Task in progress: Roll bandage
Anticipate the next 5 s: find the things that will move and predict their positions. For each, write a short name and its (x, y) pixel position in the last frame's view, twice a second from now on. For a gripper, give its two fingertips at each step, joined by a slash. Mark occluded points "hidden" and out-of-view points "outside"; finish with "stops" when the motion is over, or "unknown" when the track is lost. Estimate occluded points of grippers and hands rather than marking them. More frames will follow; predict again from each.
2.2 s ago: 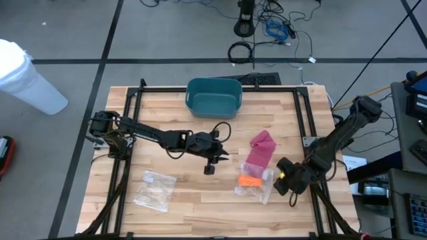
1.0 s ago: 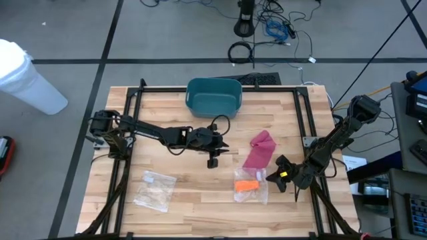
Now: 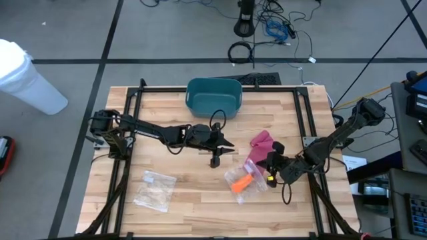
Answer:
clear zip bag: (246, 181) (246, 182) (245, 182) (244, 183) (243, 183) (240, 185) (236, 171) (239, 167) (242, 163) (245, 159) (240, 156)
orange bandage roll: (242, 183) (242, 183) (241, 183) (241, 185) (240, 186) (238, 188) (236, 174) (239, 169) (241, 164) (244, 159) (239, 156)
robot's right gripper: (257, 164)/(257, 164) (261, 175)/(264, 169) (259, 177)/(261, 173) (261, 178)/(261, 177) (257, 181)/(258, 179) (252, 177)/(252, 177) (248, 160)/(248, 160) (249, 154)/(249, 154) (250, 150)/(250, 150) (250, 147)/(250, 147) (249, 147)/(249, 147)

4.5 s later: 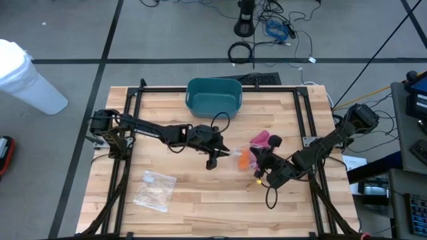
clear zip bag: (245, 159) (240, 156) (237, 154) (236, 157) (235, 159) (234, 159) (233, 156) (232, 155) (231, 152) (230, 149) (226, 146)
orange bandage roll: (244, 159) (239, 156) (235, 154) (234, 156) (233, 159) (233, 159) (233, 156) (231, 155) (230, 153) (229, 148) (226, 145)
robot's left gripper: (229, 150)/(229, 154) (230, 144)/(230, 148) (230, 145)/(230, 147) (229, 147)/(229, 147) (229, 150)/(229, 150) (229, 150)/(229, 150) (229, 147)/(229, 147) (231, 145)/(231, 145) (231, 144)/(231, 144) (229, 139)/(229, 139) (224, 134)/(224, 134)
robot's right gripper: (250, 147)/(250, 147) (249, 147)/(249, 147) (246, 147)/(246, 147) (245, 155)/(246, 151) (235, 153)/(236, 142) (228, 153)/(228, 146) (228, 144)/(228, 143) (231, 142)/(231, 142) (237, 143)/(237, 142) (241, 143)/(241, 143) (243, 147)/(243, 146)

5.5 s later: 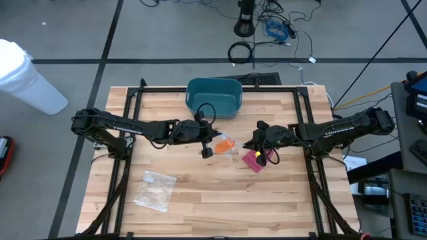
clear zip bag: (225, 145) (222, 137) (226, 132) (226, 133) (223, 126) (219, 126) (220, 133) (221, 135) (222, 120) (219, 100) (220, 92)
orange bandage roll: (224, 145) (219, 135) (224, 131) (224, 133) (221, 126) (216, 127) (217, 135) (222, 137) (226, 120) (224, 101) (223, 93)
robot's left gripper: (220, 131)/(220, 131) (218, 128)/(218, 128) (220, 122)/(220, 122) (222, 122)/(222, 122) (219, 116)/(219, 116) (213, 116)/(213, 116) (216, 124)/(216, 124) (216, 126)/(216, 126) (208, 125)/(210, 128) (196, 125)/(199, 130) (190, 128)/(193, 133)
robot's right gripper: (245, 147)/(245, 147) (253, 142)/(253, 135) (248, 146)/(248, 139) (233, 143)/(234, 137) (230, 142)/(230, 142) (234, 144)/(234, 144) (229, 134)/(231, 123) (226, 130)/(226, 129) (227, 115)/(227, 115) (223, 90)/(223, 90) (219, 84)/(219, 84)

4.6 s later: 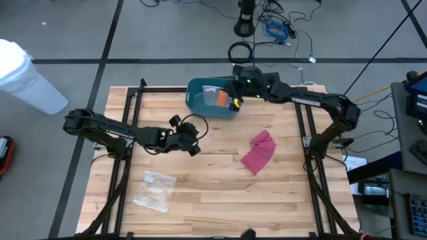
clear zip bag: (218, 97) (221, 91) (223, 89) stops
empty clear zip bag: (155, 191) (155, 191) (155, 191) (155, 191) (155, 191) (155, 191) (155, 191) (155, 193) (155, 193) (157, 194) (168, 193)
robot's left gripper: (195, 127)/(198, 131) (189, 130)/(191, 135) (190, 138)/(192, 143) (187, 146)/(188, 151) (168, 167)/(170, 171) (162, 172)/(164, 176) (159, 173)/(161, 178) (161, 175)/(162, 180) (160, 173)/(161, 178) (161, 175)/(162, 180) (167, 178)/(167, 178)
robot's right gripper: (221, 88)/(221, 88) (221, 84)/(221, 84) (223, 84)/(223, 82) (221, 91)/(223, 85) (227, 142)/(226, 137) (226, 173)/(224, 167) (225, 174)/(224, 168) (224, 173)/(223, 167) stops

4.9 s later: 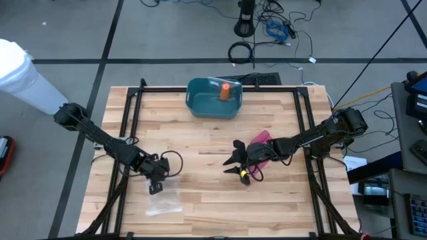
empty clear zip bag: (163, 195) (187, 183) (201, 177) (210, 173) (212, 171) (213, 159) (199, 163) (192, 159) stops
robot's left gripper: (163, 180)/(163, 180) (188, 167)/(188, 167) (210, 156)/(210, 156) (219, 155)/(219, 155) (220, 150)/(220, 150) (214, 147)/(214, 147) (192, 147)/(192, 148) (181, 139)/(183, 143) (199, 140)/(201, 144) stops
robot's right gripper: (224, 171)/(223, 166) (227, 177)/(226, 171) (228, 160)/(228, 154) (224, 153)/(224, 147) (224, 150)/(225, 145) (231, 141)/(231, 141) (253, 137)/(255, 133) (263, 134)/(266, 129) (269, 144)/(272, 140) (262, 168)/(263, 162) (272, 151)/(276, 147)

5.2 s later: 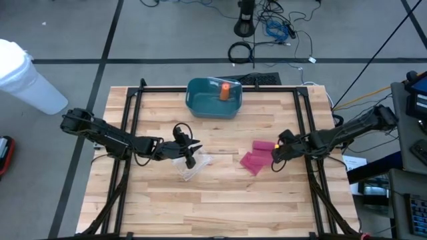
pink bandage: (258, 156) (256, 155) (254, 155) (252, 155) (250, 155) (250, 155) (249, 156) (250, 157) (249, 152) stops
robot's left gripper: (200, 141)/(202, 146) (200, 140)/(203, 144) (219, 143)/(220, 146) (239, 149)/(239, 153) (239, 149)/(240, 152) (238, 149)/(239, 152) (238, 147)/(239, 150) (238, 153)/(239, 156) (234, 141)/(234, 145) (232, 140)/(232, 145) (230, 140)/(230, 145)
robot's right gripper: (274, 151)/(278, 148) (267, 148)/(271, 144) (261, 146)/(264, 142) (258, 146)/(261, 143) (253, 148)/(256, 144) (251, 148)/(254, 145) (251, 150)/(252, 149) (250, 149)/(250, 149) (252, 141)/(252, 141) (254, 141)/(254, 141) (255, 143)/(255, 143)

